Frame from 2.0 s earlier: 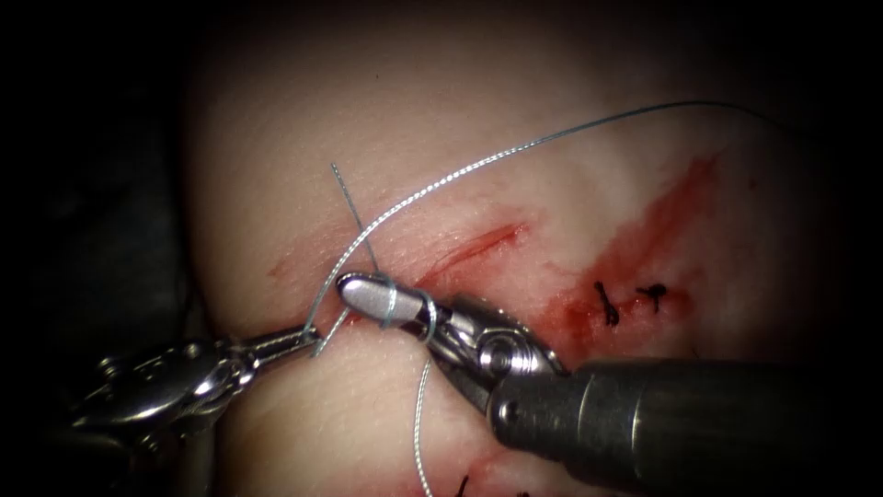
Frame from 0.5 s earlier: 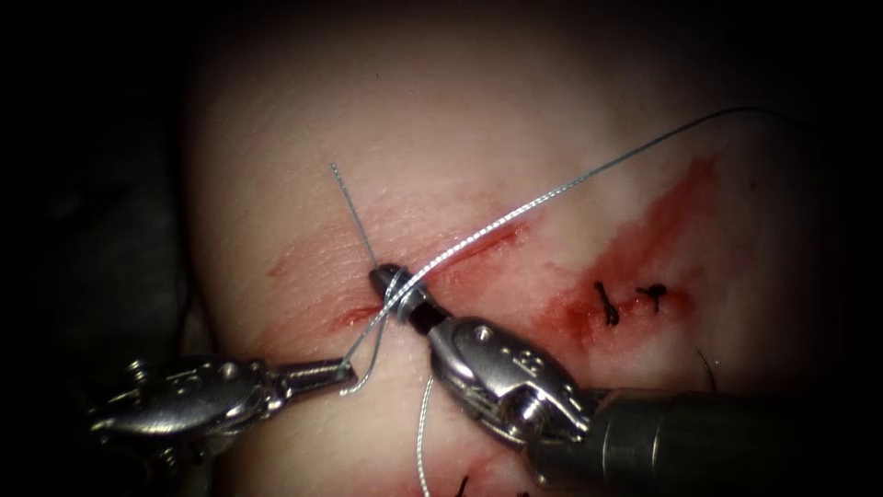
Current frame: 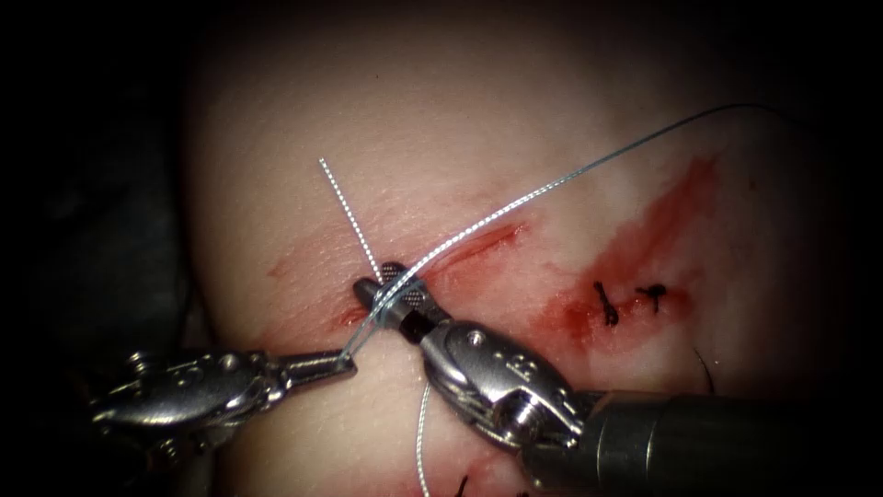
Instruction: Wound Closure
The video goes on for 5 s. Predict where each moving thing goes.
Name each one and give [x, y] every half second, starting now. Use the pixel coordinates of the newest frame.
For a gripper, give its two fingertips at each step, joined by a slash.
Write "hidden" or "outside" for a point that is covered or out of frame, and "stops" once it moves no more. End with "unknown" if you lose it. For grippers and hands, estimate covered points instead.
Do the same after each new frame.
braided suture thread: [439, 265] [439, 260] [439, 253] [440, 253] [441, 253] [441, 253] [433, 239] [418, 241] [409, 265] [408, 280] [408, 287]
left gripper: [353, 359]/[356, 370] [355, 347]/[358, 357] [360, 324]/[363, 335] [366, 324]/[368, 335] [371, 323]/[374, 334] [375, 323]/[378, 334] [339, 264]/[342, 275] [304, 122]/[306, 132] [297, 22]/[300, 31] outside [302, 3]/[305, 10]
right gripper: [357, 284]/[388, 265] [352, 269]/[382, 250] [345, 253]/[373, 235] [344, 242]/[366, 228] [344, 231]/[359, 221] [342, 221]/[352, 214] [375, 241]/[384, 234] [412, 277]/[419, 268] [434, 329]/[440, 318] [421, 374]/[424, 361] [418, 394]/[419, 381]

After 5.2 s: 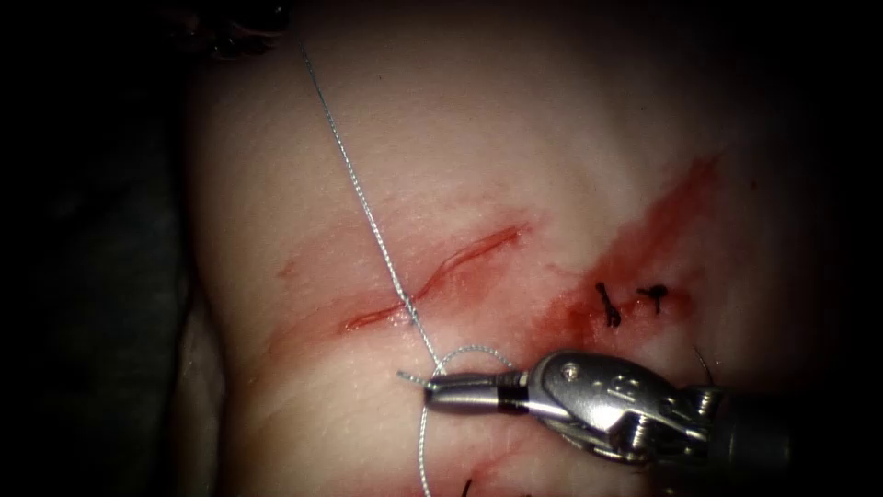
braided suture thread: [408, 290] [408, 294] [406, 297] [401, 297] [400, 297] [400, 297] [400, 297] [411, 311] stops
left gripper: [302, 3]/[305, 10] [283, 4]/[286, 11] [265, 5]/[268, 13] [253, 10]/[256, 18] [248, 14]/[251, 23] [244, 17]/[246, 26] [243, 18]/[246, 26] [304, 17]/[308, 25] [310, 11]/[315, 21] [333, 26]/[336, 35] [355, 41]/[357, 49]
right gripper: [426, 399]/[426, 387] [432, 415]/[430, 403] [437, 430]/[432, 418] [433, 440]/[429, 427] [437, 443]/[433, 430] [442, 446]/[438, 434] [441, 449]/[437, 436] [450, 487]/[446, 478] [446, 486]/[441, 476] [431, 419]/[429, 408] [416, 353]/[417, 340]

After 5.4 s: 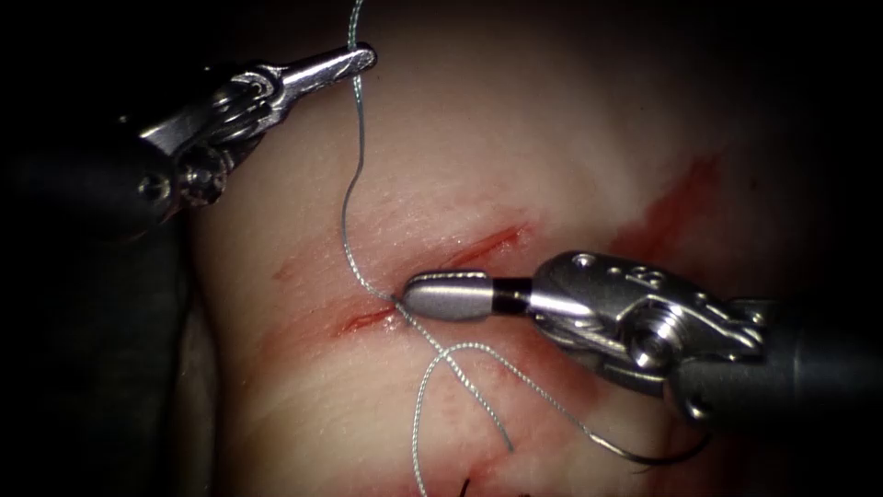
braided suture thread: [417, 311] [418, 299] [420, 288] [424, 277] [429, 271] [435, 278] [441, 285] [445, 293] [448, 301] stops
left gripper: [373, 52]/[374, 61] [373, 100]/[374, 108] [374, 147]/[374, 155] [356, 180]/[356, 188] [336, 202]/[338, 209] [362, 214]/[363, 221] [387, 225]/[388, 232] [407, 234]/[407, 240] [417, 237]/[417, 243] [431, 247]/[431, 253] [432, 244]/[432, 251]
right gripper: [404, 300]/[407, 286] [380, 236]/[383, 225] [355, 173]/[359, 164] [350, 157]/[354, 148] [357, 178]/[360, 170] [361, 225]/[362, 216] [366, 273]/[364, 263] [385, 323]/[381, 314] [425, 380]/[421, 371] [448, 380]/[440, 371] [460, 389]/[448, 380]

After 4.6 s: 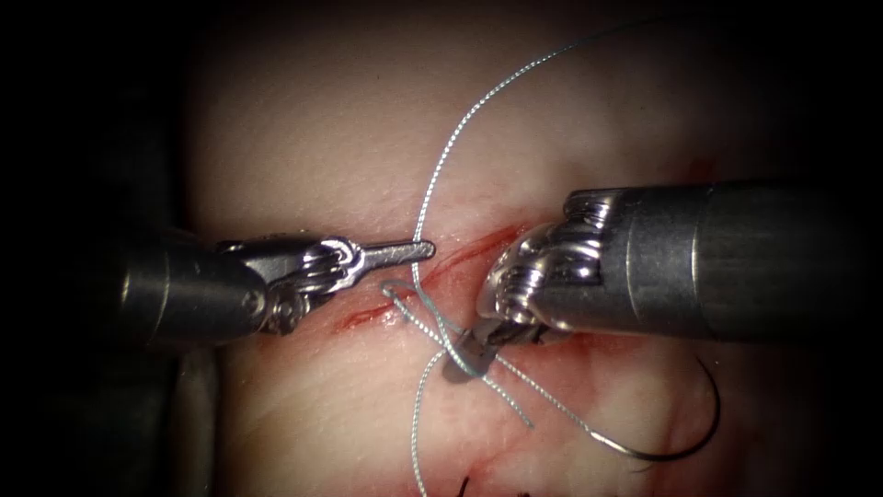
left gripper: [433, 247]/[433, 254] [432, 243]/[432, 250] [435, 244]/[435, 251] [437, 245]/[437, 252] [437, 246]/[437, 253] [437, 246]/[437, 253] [437, 246]/[437, 253] [436, 248]/[436, 255] [431, 248]/[431, 254] [406, 264]/[406, 271] [388, 345]/[388, 353]
right gripper: [453, 381]/[444, 371] [462, 391]/[448, 382] [473, 386]/[459, 378] [480, 389]/[466, 381] [483, 398]/[468, 391] [484, 392]/[470, 384] [480, 398]/[468, 389] [475, 409]/[462, 400] [468, 405]/[457, 396] [447, 366]/[439, 358] [404, 284]/[399, 276]

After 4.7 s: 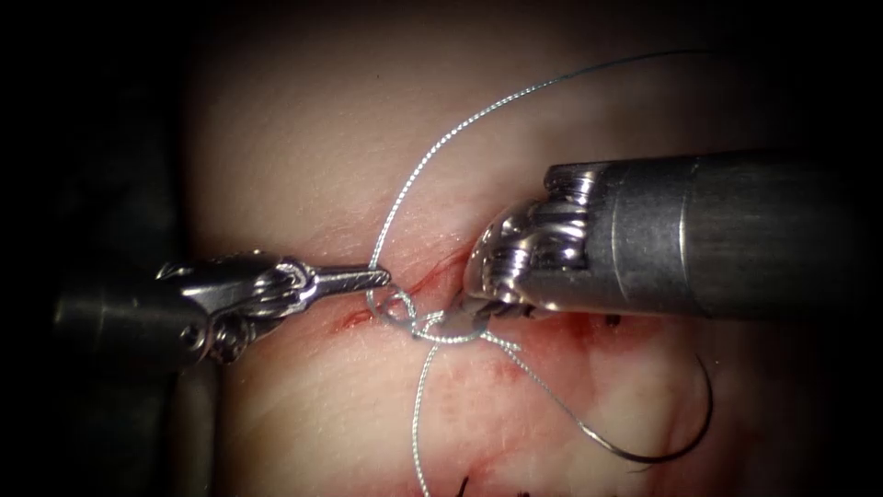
braided suture thread: [444, 297] [432, 316] [424, 333] [431, 345] [439, 345] [434, 331] [417, 297] [415, 292] [413, 287] [411, 282] [410, 279]
left gripper: [390, 275]/[390, 282] [374, 389]/[373, 397] [355, 454]/[352, 463] outside outside outside [368, 331]/[368, 341] [370, 281]/[370, 290] [371, 231]/[372, 238] [370, 202]/[371, 209] [355, 258]/[356, 266]
right gripper: [435, 341]/[428, 333] [405, 256]/[400, 247] [404, 217]/[398, 209] [405, 226]/[400, 217] [419, 231]/[415, 222] [442, 229]/[444, 202] [488, 229]/[505, 153] [423, 256]/[434, 203] [358, 282]/[363, 252] [309, 296]/[310, 284] [324, 260]/[328, 249]

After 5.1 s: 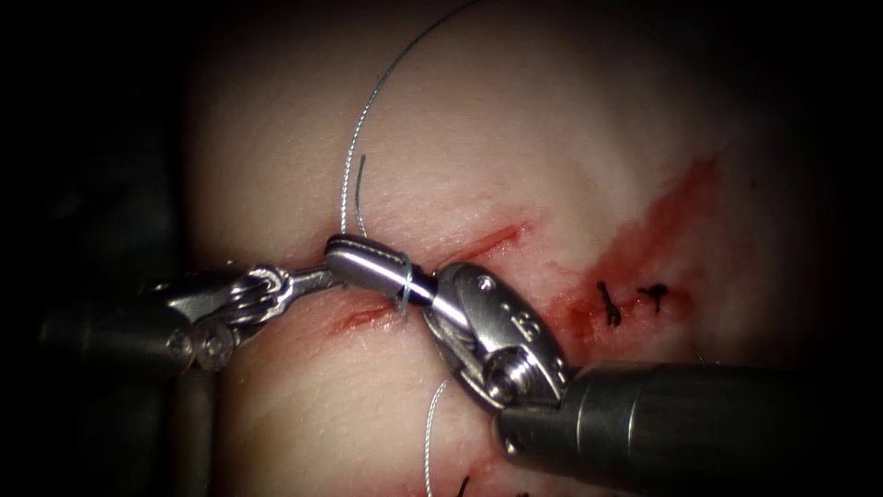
braided suture thread: [410, 279] [410, 279] [418, 279] [421, 279] [421, 279] [418, 279] [392, 271] [388, 280] [389, 290] stops
left gripper: [352, 269]/[353, 277] [344, 286]/[345, 295] [370, 276]/[372, 284] [373, 275]/[376, 284] [373, 270]/[376, 280] [362, 273]/[365, 282] [289, 158]/[292, 169] [279, 112]/[282, 123] [291, 94]/[294, 105] [311, 95]/[313, 105] [331, 96]/[333, 105]
right gripper: [327, 253]/[331, 242] [355, 232]/[360, 222] [343, 221]/[352, 210] [346, 217]/[393, 198] [337, 218]/[404, 197] [350, 214]/[369, 203] [380, 276]/[388, 266] [407, 348]/[409, 337] [431, 406]/[428, 387] [449, 411]/[447, 364] [467, 417]/[467, 340]

